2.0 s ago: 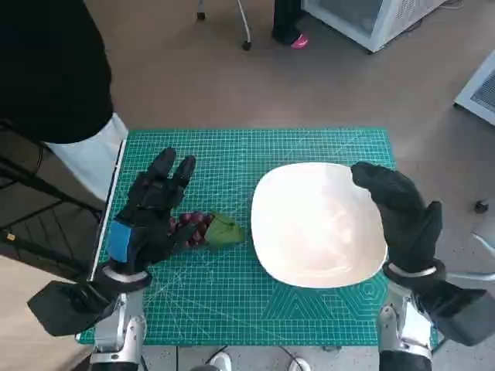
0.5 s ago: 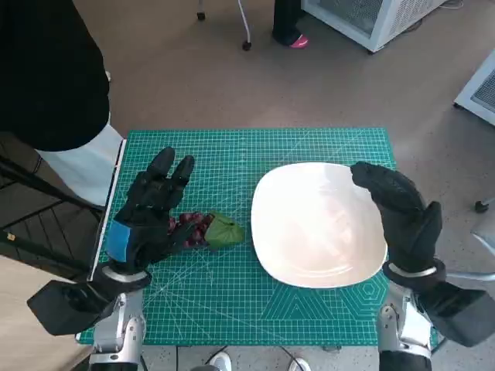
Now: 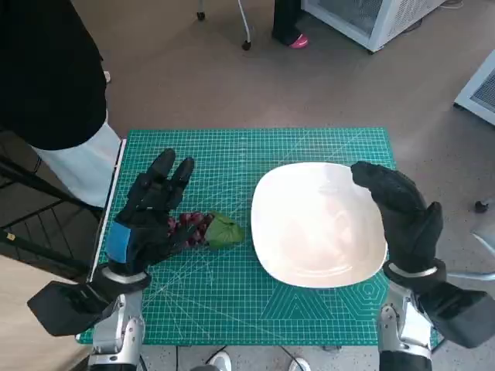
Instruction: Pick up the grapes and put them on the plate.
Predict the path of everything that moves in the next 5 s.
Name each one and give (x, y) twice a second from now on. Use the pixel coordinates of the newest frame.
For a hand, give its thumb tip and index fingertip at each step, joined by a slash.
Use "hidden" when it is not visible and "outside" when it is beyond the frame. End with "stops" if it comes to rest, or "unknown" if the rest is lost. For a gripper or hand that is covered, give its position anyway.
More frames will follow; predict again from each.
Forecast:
red grape bunch with green leaf: (196, 230) (196, 230) (196, 230) (196, 230) (196, 229) (196, 225) (196, 221) (197, 216) (199, 209) (201, 206) (202, 202)
left black-gloved robot hand: (194, 227)/(190, 160) (192, 232)/(183, 159) (188, 246)/(183, 164) (195, 262)/(193, 177) (200, 261)/(202, 181) (203, 250)/(205, 181) (205, 239)/(209, 180) (208, 229)/(213, 177) (209, 221)/(216, 174) (209, 214)/(215, 174) (209, 207)/(214, 173)

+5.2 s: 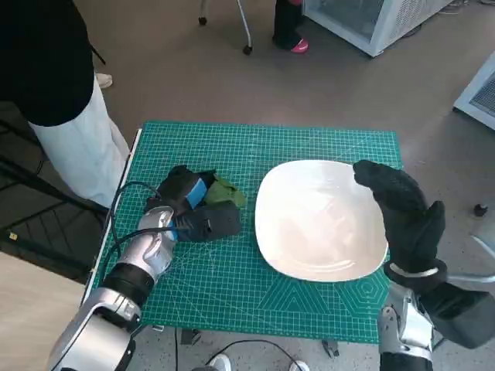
red grape bunch with green leaf: (203, 200) (201, 199) (200, 201) (191, 209) (187, 214) (184, 200) (185, 198) (217, 191) (257, 185) (301, 189) (311, 195)
left black-gloved robot hand: (209, 205)/(214, 172) (207, 204)/(214, 172) (206, 206)/(212, 172) (198, 213)/(205, 179) (193, 218)/(204, 182) (190, 207)/(200, 160) (190, 206)/(203, 158) (223, 200)/(239, 153) (264, 195)/(285, 149) (307, 200)/(334, 160) (316, 207)/(344, 166)
right black-gloved robot hand: (439, 202)/(357, 165) (439, 202)/(357, 165) (439, 201)/(356, 165) (439, 201)/(355, 165) (437, 199)/(355, 163) (435, 199)/(353, 165) (434, 199)/(353, 165) (441, 199)/(357, 163) (449, 201)/(363, 162) (464, 205)/(377, 163) (475, 211)/(386, 166)

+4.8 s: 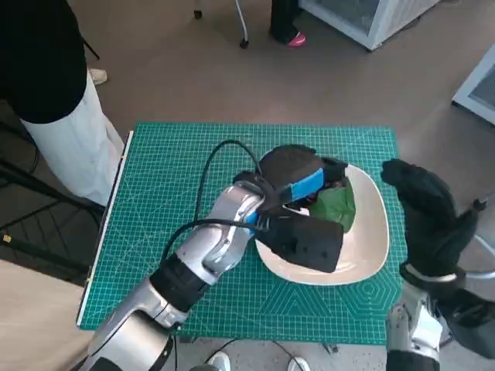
red grape bunch with green leaf: (311, 193) (311, 197) (308, 200) (317, 217) (321, 229) stops
left black-gloved robot hand: (316, 206)/(345, 165) (316, 209)/(343, 169) (312, 212)/(339, 171) (314, 232)/(347, 193) (317, 242)/(353, 186) (309, 225)/(343, 162) (286, 198)/(296, 130) (250, 184)/(253, 118) (221, 195)/(227, 125) (192, 205)/(202, 132) (178, 211)/(188, 137)
right black-gloved robot hand: (473, 210)/(385, 165) (476, 213)/(388, 168) (473, 213)/(386, 167) (469, 213)/(383, 168) (468, 211)/(382, 167) (467, 209)/(381, 166) (465, 208)/(380, 166) (458, 205)/(374, 163) (453, 203)/(371, 162) (449, 201)/(367, 161) (446, 200)/(365, 161)

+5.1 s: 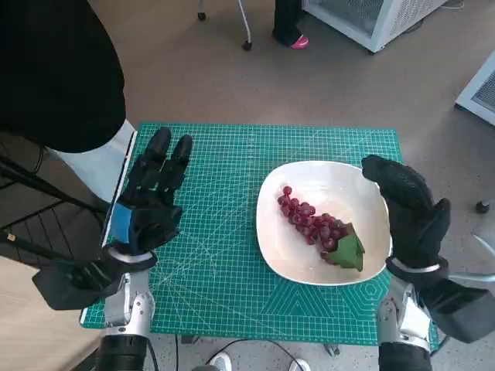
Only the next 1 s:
left black-gloved robot hand: (180, 210)/(188, 138) (196, 209)/(196, 147) (203, 208)/(199, 145)

